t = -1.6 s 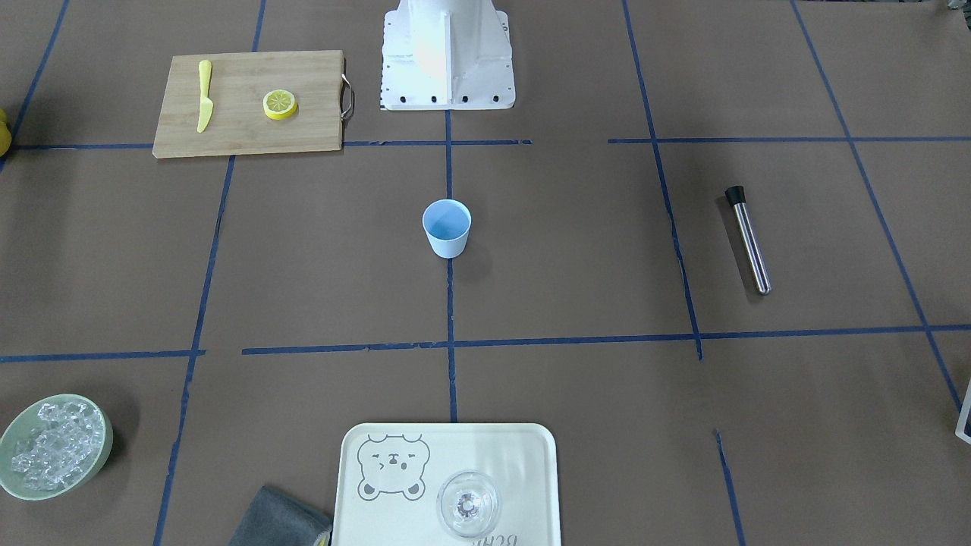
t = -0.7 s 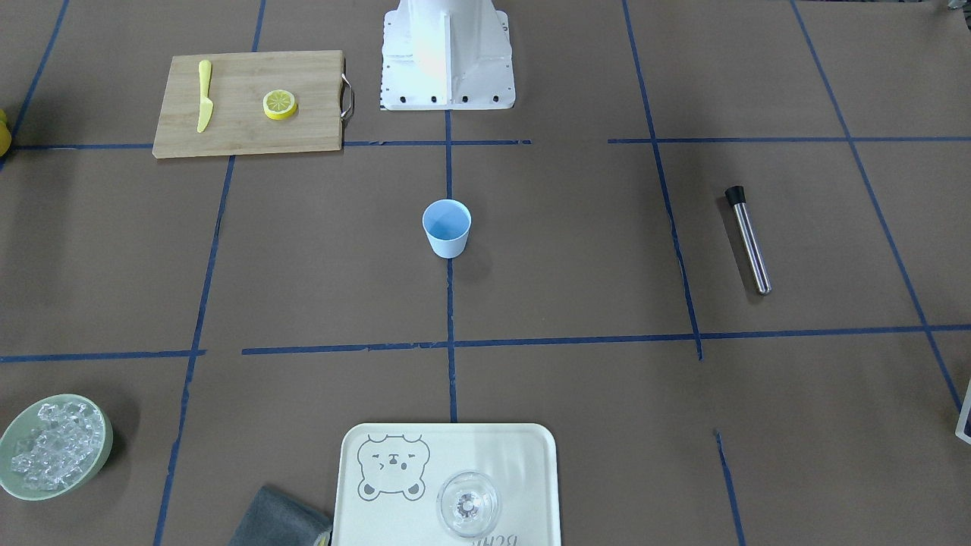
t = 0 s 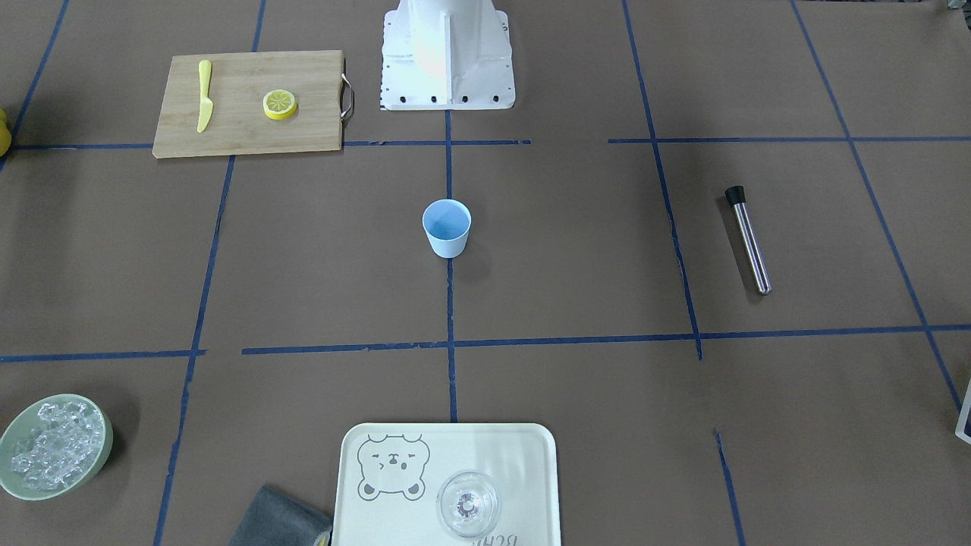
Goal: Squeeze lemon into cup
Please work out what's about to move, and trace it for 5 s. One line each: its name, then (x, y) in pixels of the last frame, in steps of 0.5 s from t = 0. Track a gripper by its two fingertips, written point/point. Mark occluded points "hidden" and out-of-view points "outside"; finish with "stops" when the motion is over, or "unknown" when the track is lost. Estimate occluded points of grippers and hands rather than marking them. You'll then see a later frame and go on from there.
robot's left gripper: outside outside outside/(937, 189) (969, 212)/(917, 194) (966, 213)/(914, 195) (957, 214)/(905, 195) stops
robot's right gripper: outside outside (91, 172)/(39, 196) (208, 137)/(163, 159) (282, 105)/(240, 122) (293, 92)/(249, 101) (291, 93)/(245, 95) (300, 102)/(256, 103) (299, 105)/(257, 106) (293, 109)/(262, 109) (291, 111)/(263, 111)

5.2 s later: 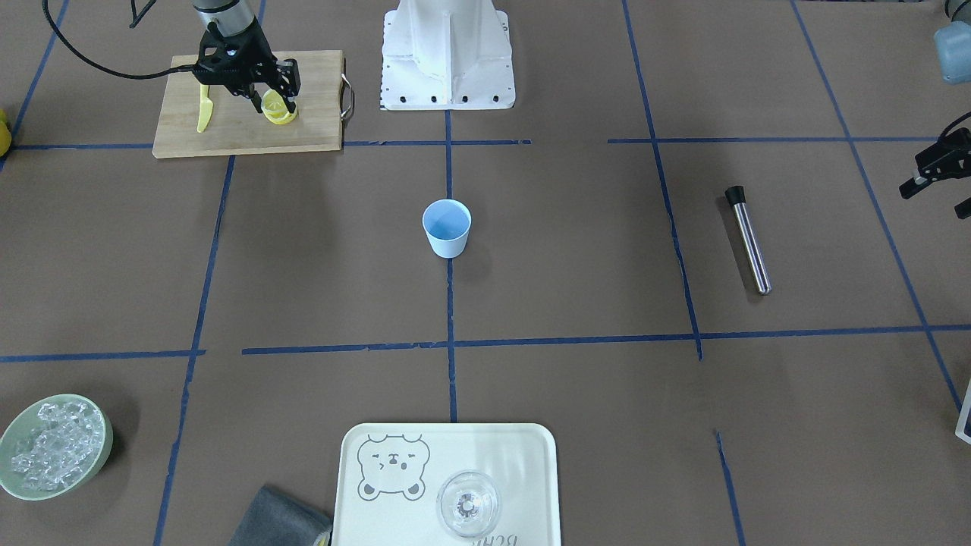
lemon slice: (273, 103) (271, 98) (272, 94) (317, 106) (379, 137) (436, 179) (448, 200) (453, 219) (449, 233) stops
lemon slice: (281, 111) (296, 112) (309, 112) stops
robot's left gripper: (956, 214)/(904, 195) (956, 214)/(904, 195) (956, 214)/(904, 195) (956, 214)/(904, 195) (956, 214)/(904, 195) (956, 213)/(904, 194) (955, 213)/(903, 193) (955, 212)/(903, 193) (917, 223)/(865, 205) (812, 249)/(762, 243) (794, 259)/(749, 257)
robot's right gripper: (291, 111)/(263, 111) (286, 105)/(261, 105) (289, 100)/(263, 101) (321, 108)/(295, 110) (401, 148)/(373, 146) (458, 192)/(429, 188) (470, 217)/(441, 212) (476, 216)/(434, 209) (468, 217)/(424, 209) (376, 219)/(326, 213) (342, 217)/(288, 211)

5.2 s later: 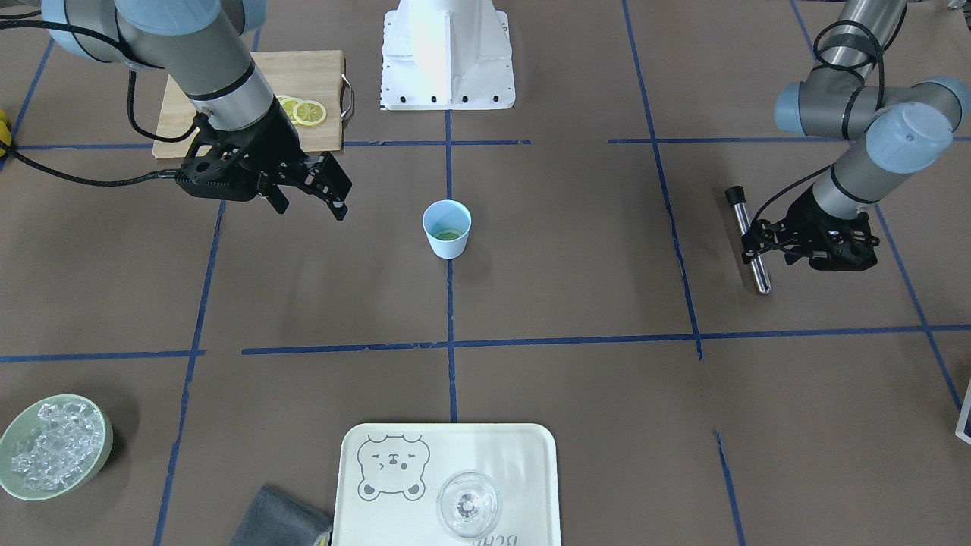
steel muddler with black tip: (748, 238) (748, 238) (745, 236) (684, 222) (583, 201) (521, 187) (458, 173) (454, 195) (452, 217) (447, 214) (443, 211)
robot's left gripper: (788, 260)/(747, 259) (779, 263)/(741, 262) (760, 263)/(745, 262) (709, 254)/(694, 250) (581, 228)/(565, 218) (484, 195)/(467, 182) (467, 193)/(449, 182) (466, 215)/(447, 206) (466, 227)/(448, 219) (460, 227)/(442, 221) (458, 227)/(441, 220)
robot's right gripper: (341, 215)/(287, 210) (340, 213)/(286, 208) (339, 214)/(286, 208) (338, 213)/(285, 208) (319, 218)/(266, 211) (272, 229)/(218, 222) stops

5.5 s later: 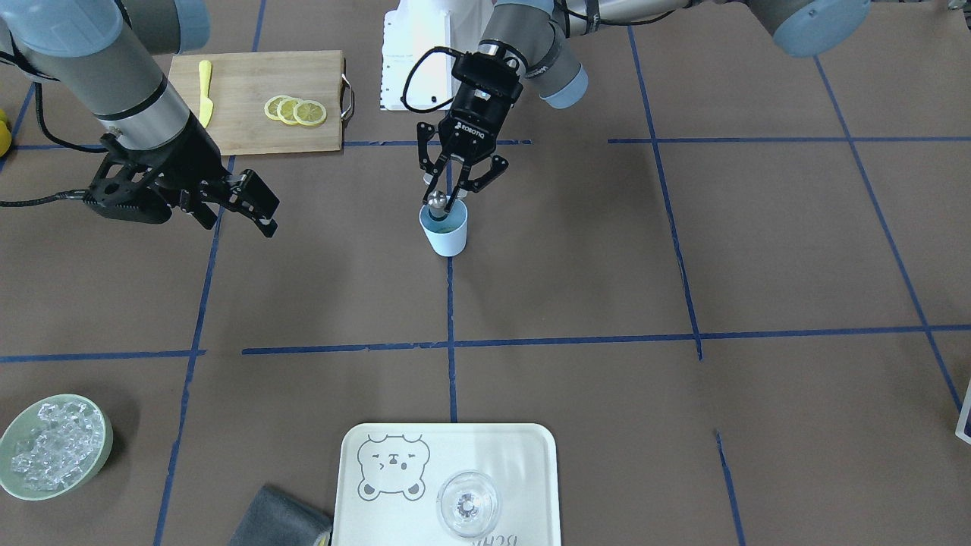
steel muddler with black tip: (439, 208) (491, 223) (544, 239) (612, 245) (692, 244) (767, 243) (771, 244) stops
robot's left gripper: (440, 203)/(422, 195) (424, 189)/(405, 177) (497, 242)/(480, 231) (643, 264)/(626, 258) (734, 266)/(718, 265) (781, 268)/(765, 269) (793, 272)/(776, 272) (794, 272)/(778, 273) (793, 272)/(776, 273) (800, 272)/(770, 273) (816, 270)/(761, 272)

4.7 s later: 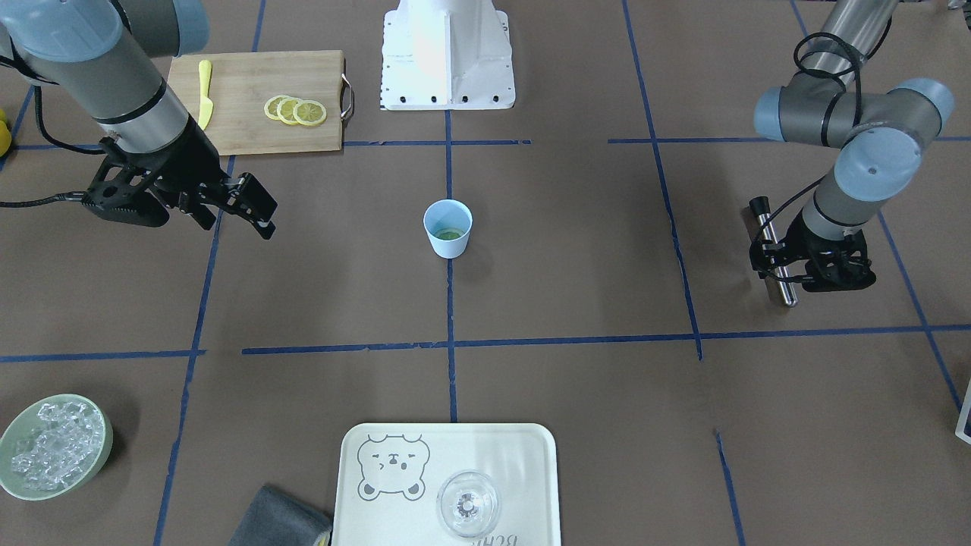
robot's left gripper: (805, 271)/(766, 273) (835, 271)/(777, 272) (962, 252)/(897, 240) outside outside outside outside outside outside stops
robot's right gripper: (269, 233)/(214, 225) (264, 226)/(209, 219) (189, 222)/(130, 220) (43, 219)/outside outside outside outside outside outside outside outside

